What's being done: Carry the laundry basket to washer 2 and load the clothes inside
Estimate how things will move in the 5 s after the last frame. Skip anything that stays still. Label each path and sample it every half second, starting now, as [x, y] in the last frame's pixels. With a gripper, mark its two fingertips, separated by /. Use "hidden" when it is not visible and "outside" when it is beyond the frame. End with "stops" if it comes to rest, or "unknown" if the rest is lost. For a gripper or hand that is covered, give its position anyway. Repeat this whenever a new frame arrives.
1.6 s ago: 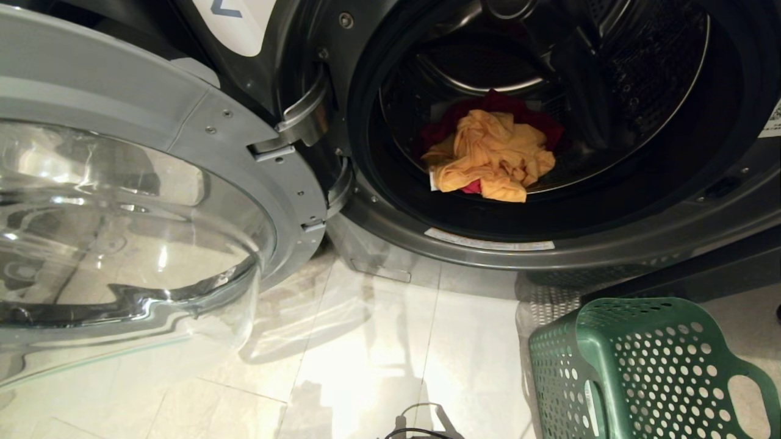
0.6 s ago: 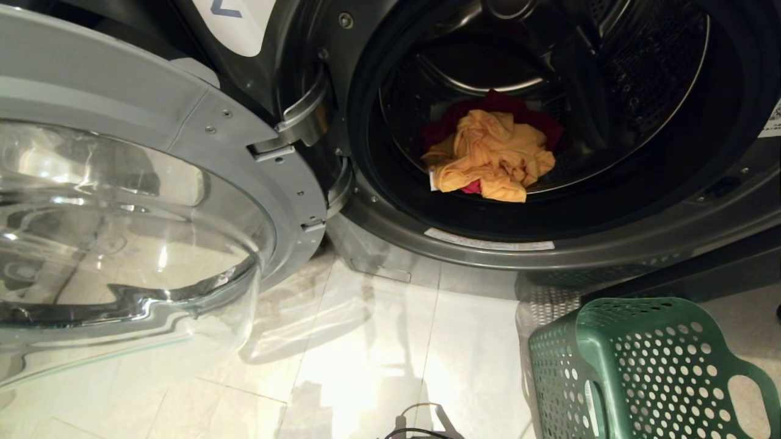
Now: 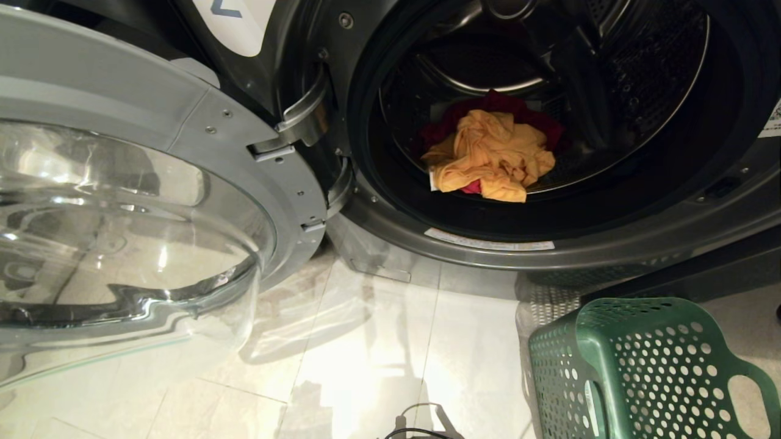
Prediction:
round washer door with glass window: [104, 220] [117, 223] [131, 226] [145, 232] [164, 244] [168, 261] [122, 292] [89, 313] [82, 315] [77, 315] [82, 306]

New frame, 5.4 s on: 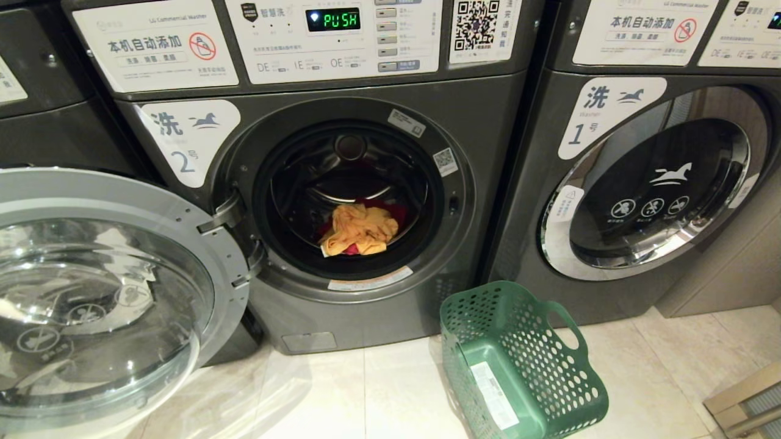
round washer door with glass window: [85, 299] [86, 299] [84, 297] [84, 296] [88, 307] [99, 320] [116, 331] [122, 333] [124, 333] [127, 334] [133, 336]

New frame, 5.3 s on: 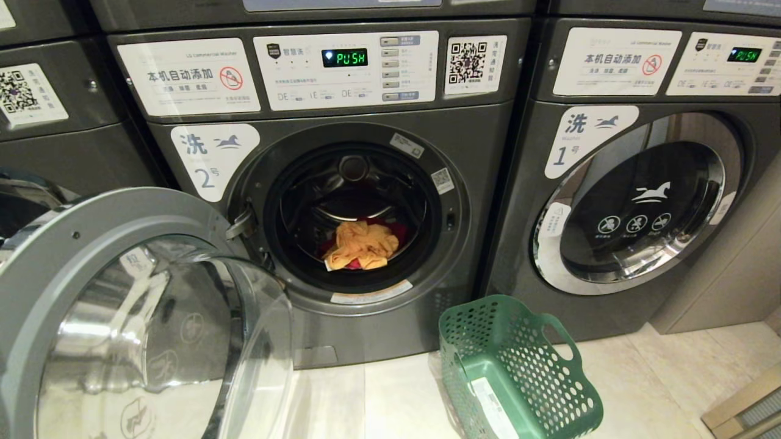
round washer door with glass window: [137, 338] [124, 337] [114, 332] [105, 327] [120, 335] [138, 340] [158, 343] [198, 341] [275, 321] [340, 269] [349, 222]
robot's left gripper: outside outside outside outside outside outside [1, 361]/[4, 360] [80, 332]/[82, 332] [199, 277]/[201, 277] [327, 193]/[329, 194] [374, 138]/[376, 138]

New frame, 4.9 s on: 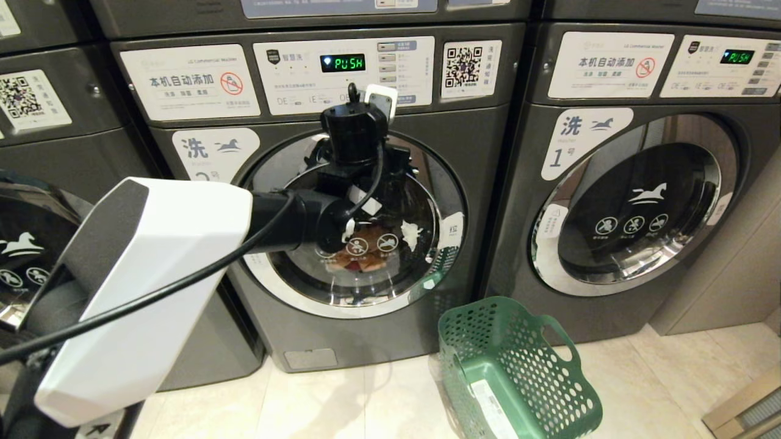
robot's left gripper: [374, 133]/[376, 133] [318, 108]/[320, 109] [170, 97]/[173, 98] [96, 129]/[100, 129] [78, 219]/[81, 219] [43, 359]/[47, 359] outside outside stops

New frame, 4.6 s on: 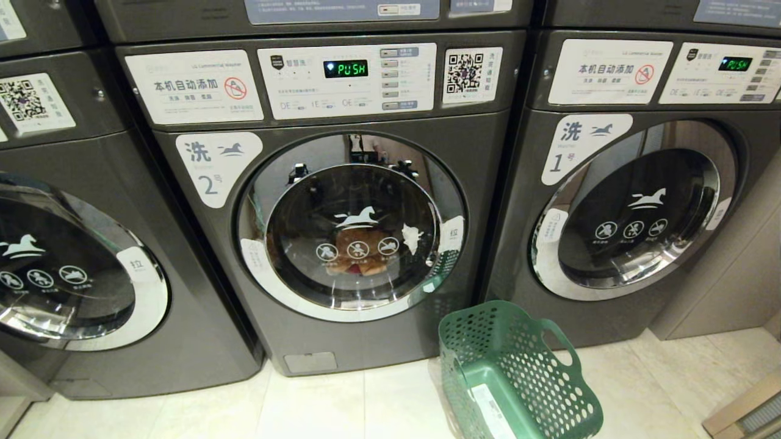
round washer door with glass window: [350, 226] [347, 236] [345, 241] [346, 247] [349, 266] [353, 290] [355, 301] [355, 302] [369, 302] [384, 302] [386, 301]

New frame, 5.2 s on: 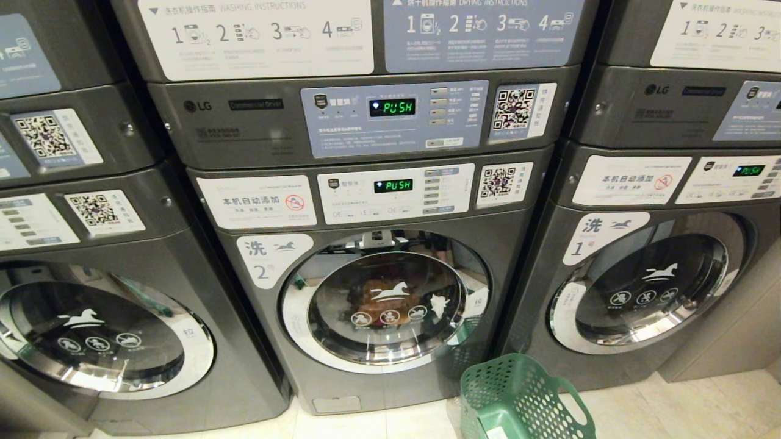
round washer door with glass window: [386, 301] [386, 301] [386, 301] [386, 301] [386, 301] [386, 301] [386, 301] [386, 301] [385, 301] [392, 302] [429, 301]
robot's right gripper: outside outside outside outside outside [773, 418]/[776, 416] outside outside outside stops

